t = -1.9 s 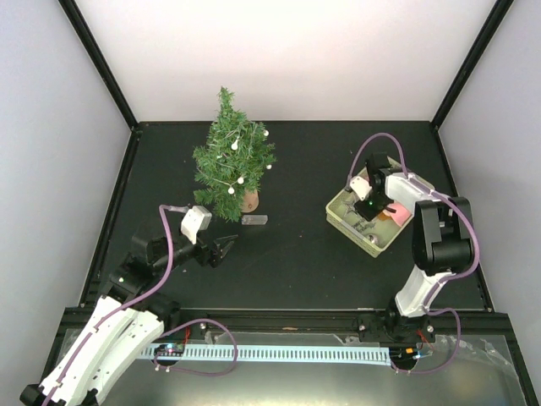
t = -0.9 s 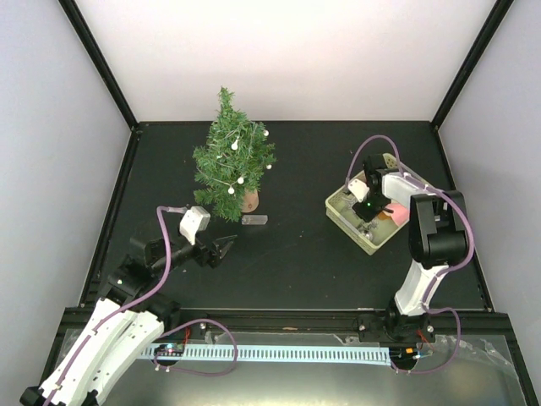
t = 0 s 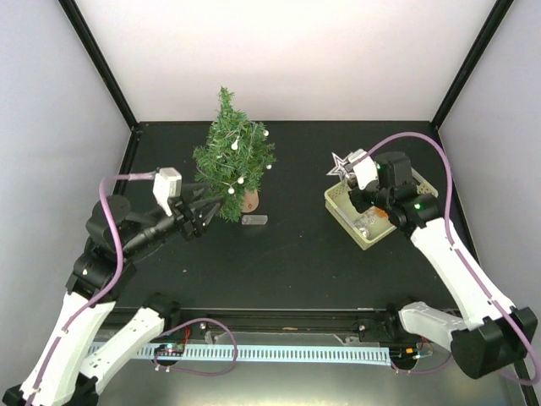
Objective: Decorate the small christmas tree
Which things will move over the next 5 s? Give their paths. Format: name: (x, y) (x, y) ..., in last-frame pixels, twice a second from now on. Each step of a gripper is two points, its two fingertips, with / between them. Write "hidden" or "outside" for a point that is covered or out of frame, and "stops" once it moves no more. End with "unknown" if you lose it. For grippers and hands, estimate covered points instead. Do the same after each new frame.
silver star tree topper: (341, 167) (292, 167) (268, 167) (265, 169) (249, 153) (223, 109) (215, 81) (217, 76) stops
robot's left gripper: (209, 185)/(224, 198) (243, 169)/(251, 178) (250, 171)/(256, 177) (252, 172)/(252, 173) (239, 167)/(240, 167) (200, 111)/(200, 111) (206, 89)/(206, 89) (202, 79)/(202, 79) stops
robot's right gripper: (349, 183)/(351, 181) (293, 182)/(295, 180) (272, 184)/(274, 181) (269, 185)/(272, 181) (275, 203)/(294, 182) (301, 227)/(327, 196) (309, 231)/(334, 199) (311, 233)/(336, 202) stops

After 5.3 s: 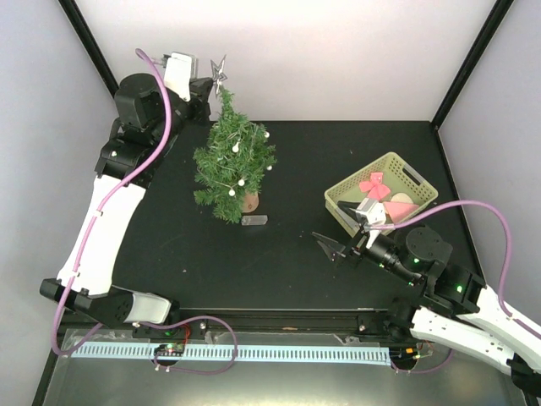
silver star tree topper: (219, 75) (222, 79) (222, 83) (219, 85) (221, 86) (218, 85) (215, 82) (215, 77) stops
robot's left gripper: (208, 81)/(208, 81) (212, 85)/(213, 86) (211, 90)/(211, 90) (208, 92)/(208, 92) (212, 94)/(212, 94) (212, 98)/(213, 98) (210, 98)/(215, 100) (204, 104)/(218, 109) (177, 137)/(213, 150) (194, 205)/(223, 219) (193, 203)/(221, 219)
robot's right gripper: (313, 235)/(337, 204) (312, 236)/(336, 205) (311, 235)/(336, 205) (309, 236)/(334, 205) (309, 236)/(334, 206) (305, 237)/(330, 207) (301, 236)/(327, 209) (300, 236)/(326, 209) (309, 216)/(342, 196) (329, 176)/(365, 166) (370, 170)/(381, 169)

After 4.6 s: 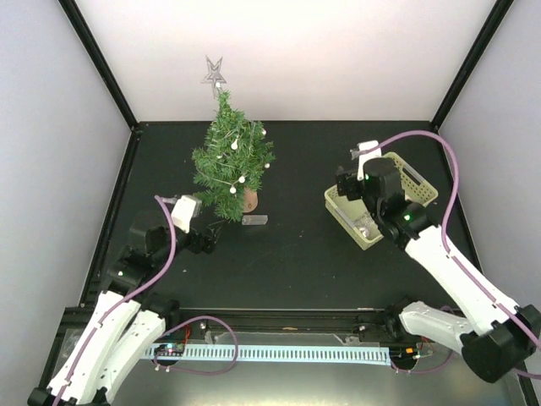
pink triangular ornament with hook: hidden (399, 210) (399, 211) (400, 211) (400, 210) (395, 207) (376, 204) (339, 198) (304, 194) (280, 194) (261, 201)
robot's left gripper: (196, 208)/(224, 222) (193, 203)/(221, 220) (194, 204)/(222, 220) (195, 204)/(223, 221) (194, 204)/(223, 221) (194, 203)/(222, 221) (192, 203)/(221, 219) (204, 204)/(226, 223) (213, 210)/(230, 229) (201, 209)/(226, 230) (198, 209)/(224, 230)
robot's right gripper: (340, 169)/(373, 162) (373, 173)/(383, 172) (381, 183)/(392, 182) (386, 202)/(395, 201) (397, 192)/(398, 192) (387, 197)/(387, 197) (382, 178)/(382, 178) (354, 155)/(354, 155) (315, 188)/(315, 188) (283, 183)/(283, 183) (269, 183)/(269, 183)

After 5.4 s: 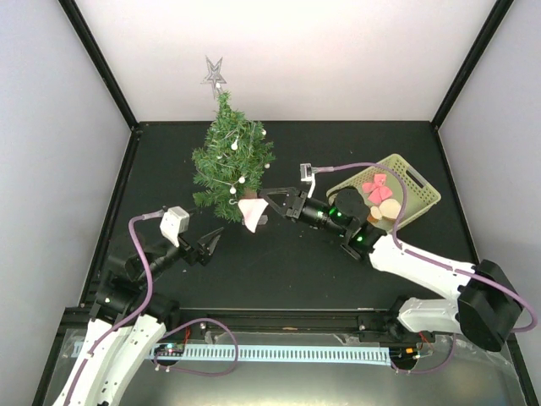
pink triangular ornament with hook: (252, 212) (250, 204) (250, 196) (251, 197) (252, 198) (253, 196) (252, 196) (250, 199) (248, 201) (258, 232) (257, 233)
robot's right gripper: (261, 192)/(261, 192) (263, 183)/(263, 183) (264, 178)/(264, 178) (265, 181)/(265, 181) (267, 181)/(267, 181) (267, 179)/(267, 179) (267, 179)/(267, 179) (268, 183)/(268, 183) (272, 188)/(271, 191) (288, 192)/(290, 199) (294, 191)/(307, 185)

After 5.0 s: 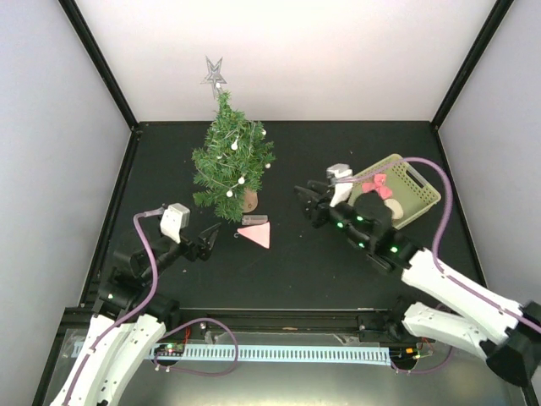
pink triangular ornament with hook: (257, 233) (257, 233) (257, 233) (258, 232) (261, 221) (267, 201) (262, 177) (257, 166) (252, 165) (248, 163) (244, 164)
robot's left gripper: (192, 208)/(220, 225) (178, 208)/(210, 222) (171, 208)/(204, 220) (169, 208)/(203, 220) (178, 209)/(209, 224) (200, 212)/(221, 227) (193, 212)/(217, 227) (188, 214)/(214, 230) stops
robot's right gripper: (295, 190)/(308, 184) (256, 238)/(266, 227) (258, 247)/(267, 235) (268, 244)/(269, 242) (273, 235)/(273, 235) (277, 218)/(277, 218) (271, 194)/(271, 194) (266, 179)/(266, 179) (260, 177)/(260, 177) (257, 180)/(257, 180) (254, 181)/(254, 181)

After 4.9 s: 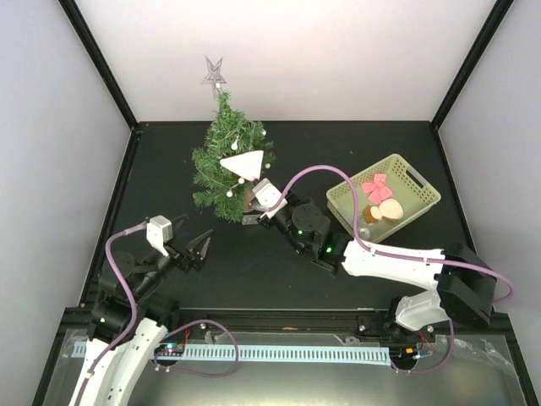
pink triangular ornament with hook: (244, 164) (243, 162) (253, 162) (230, 185) (230, 184) (235, 184) (236, 184) (230, 184) (230, 190) (232, 198) (241, 230)
robot's left gripper: (186, 215)/(213, 231) (186, 215)/(213, 231) (195, 197)/(215, 212) (215, 184)/(223, 195) (213, 183)/(224, 195) (220, 188)/(221, 190) (220, 188)/(225, 195) (223, 192)/(229, 200) (225, 194)/(228, 198) (226, 207)/(226, 207) (233, 238)/(233, 238)
robot's right gripper: (255, 182)/(255, 182) (254, 179)/(254, 179) (259, 184)/(259, 184) (235, 207)/(235, 207) (235, 205)/(235, 205) (231, 207)/(231, 207) (230, 207)/(230, 207) (232, 208)/(232, 208) (230, 208)/(230, 208) (245, 223)/(256, 210) (262, 215)/(272, 198)

